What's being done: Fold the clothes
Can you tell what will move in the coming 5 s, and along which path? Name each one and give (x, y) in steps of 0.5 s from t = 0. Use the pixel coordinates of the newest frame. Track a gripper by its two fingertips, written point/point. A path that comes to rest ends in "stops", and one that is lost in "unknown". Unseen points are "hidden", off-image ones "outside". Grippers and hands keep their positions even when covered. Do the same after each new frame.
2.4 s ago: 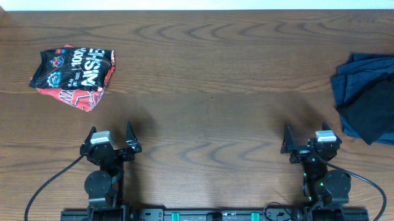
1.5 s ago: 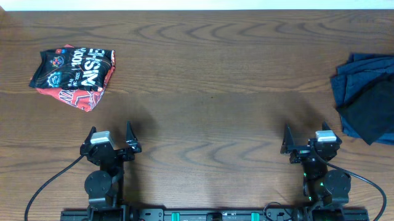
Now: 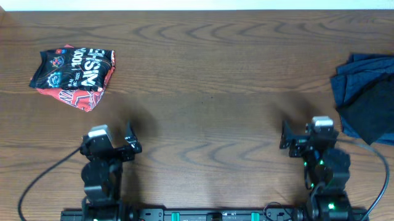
black printed jersey: (74, 68) (74, 68) (74, 68) (74, 68) (74, 68) (139, 83) (201, 108) (199, 129) (184, 134) stops
robot's left gripper: (98, 129)/(130, 123) (96, 119)/(129, 112) (70, 87)/(98, 72) (81, 82)/(97, 65) (89, 71)/(90, 71) (100, 54)/(101, 53) (178, 99)/(178, 98) (156, 104)/(162, 102) (139, 122)/(163, 114) (162, 134)/(189, 139) (178, 120)/(198, 127)
robot's right gripper: (284, 120)/(317, 118) (281, 106)/(312, 105) (277, 104)/(305, 102) (277, 105)/(304, 104) (278, 105)/(304, 103) (279, 105)/(305, 103) (279, 105)/(305, 104) (278, 106)/(306, 104) (273, 111)/(300, 109) (271, 113)/(296, 112) (271, 113)/(295, 111)

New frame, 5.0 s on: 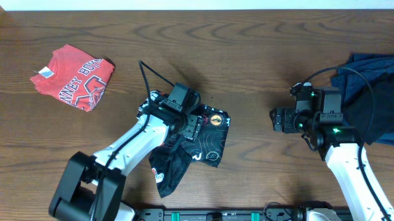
black printed jersey: (182, 135) (181, 134) (180, 133) (180, 128) (175, 122) (170, 123) (171, 118) (190, 96) (208, 74) (203, 78) (183, 98)
robot's left gripper: (178, 120)/(198, 127) (186, 119)/(201, 126) (190, 113)/(190, 113) (151, 73)/(152, 73) (115, 77)/(116, 77) (107, 77)/(108, 77) (107, 77)/(108, 77) (107, 77)/(108, 77) (107, 72)/(107, 72) (111, 65)/(112, 65) (109, 65)/(110, 65)
robot's right gripper: (271, 113)/(295, 111) (271, 113)/(295, 111) (274, 113)/(293, 112) (251, 115)/(269, 108) (219, 119)/(236, 108) (221, 126)/(235, 117) (209, 137)/(221, 124) (217, 129)/(217, 129) (308, 36)/(314, 37) (311, 61)/(311, 61) (254, 90)/(261, 86)

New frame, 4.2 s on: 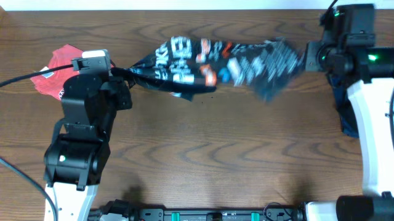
black printed jersey: (215, 65) (195, 86) (175, 107) (175, 107) (185, 106) (200, 93) (215, 100) (223, 83) stops
robot's left gripper: (112, 72)/(112, 72) (111, 65)/(112, 65) (106, 65)/(106, 65) (104, 65)/(105, 65) (104, 66)/(105, 65) (103, 72)/(103, 72) (108, 58)/(109, 58) (116, 54)/(148, 53) (127, 105)/(155, 101) (148, 127)/(163, 124) (148, 134)/(163, 131)
robot's right gripper: (313, 57)/(313, 57) (291, 68)/(296, 67) (245, 112)/(254, 108) (228, 123)/(241, 115) (254, 116)/(254, 116) (312, 83)/(312, 83) (323, 59)/(323, 59) (297, 52)/(313, 53) (297, 74)/(310, 74) (295, 77)/(309, 77) (295, 77)/(309, 78)

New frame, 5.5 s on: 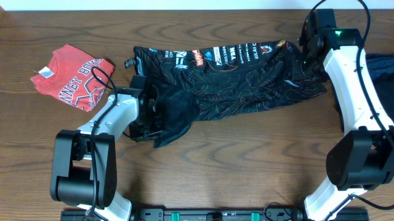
black printed jersey: (220, 84) (220, 80) (217, 76) (217, 76) (217, 76) (216, 79) (210, 83) (204, 87) (204, 87) (210, 88) (222, 88)
robot's left gripper: (158, 138)/(158, 138) outside (124, 84)/(148, 70) (132, 120)/(154, 109) (154, 118)/(167, 113) (162, 130)/(163, 130) (142, 119)/(143, 119) (143, 126)/(143, 126) stops
robot's right gripper: (295, 78)/(309, 78) (296, 79)/(309, 79) (296, 80)/(309, 80) (296, 81)/(309, 81) (296, 81)/(309, 82) (296, 87)/(310, 88) (275, 90)/(292, 90) (249, 98)/(265, 92) (258, 95)/(258, 95) outside (297, 63)/(312, 64)

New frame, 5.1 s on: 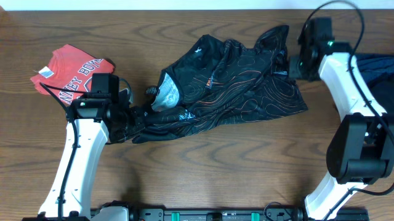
black printed jersey: (225, 88) (225, 88) (225, 88) (225, 88) (225, 86) (236, 80) (242, 85) (241, 98) (239, 111) (230, 115) (229, 115)
robot's left gripper: (143, 128)/(144, 128) (143, 128)/(144, 128) (142, 128)/(142, 128) (141, 128)/(142, 128) (141, 128)/(142, 127) (117, 83)/(118, 83) (112, 83)/(112, 82) (118, 98)/(119, 98) (139, 108)/(139, 108) (164, 113)/(165, 113) (159, 121)/(175, 115)
robot's right gripper: (290, 74)/(304, 75) (285, 106)/(299, 108) (288, 108)/(302, 112) (296, 108)/(307, 114) (301, 112)/(301, 112) (384, 46)/(384, 46) outside outside (371, 66)/(371, 66) (345, 86)/(345, 86) (345, 86)/(345, 86)

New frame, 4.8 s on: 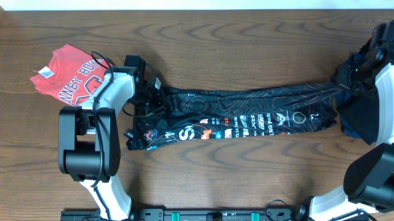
black printed jersey: (229, 115) (229, 115) (229, 115) (229, 115) (229, 115) (229, 115) (227, 114) (237, 90) (225, 95) (222, 76) (197, 27)
robot's left gripper: (163, 117)/(171, 114) (150, 117)/(167, 112) (154, 134)/(167, 131) (158, 130)/(171, 129) (160, 127)/(171, 126) (168, 127)/(168, 127) (152, 89)/(152, 89) (97, 79)/(98, 78) (83, 66)/(84, 66) (123, 7)/(124, 7) outside
robot's right gripper: (345, 86)/(345, 86) (345, 85)/(345, 85) (345, 86)/(345, 86) (345, 86)/(345, 86) (345, 85)/(345, 85) (345, 86)/(345, 86) (347, 84)/(347, 84) outside outside (349, 10)/(349, 10) outside

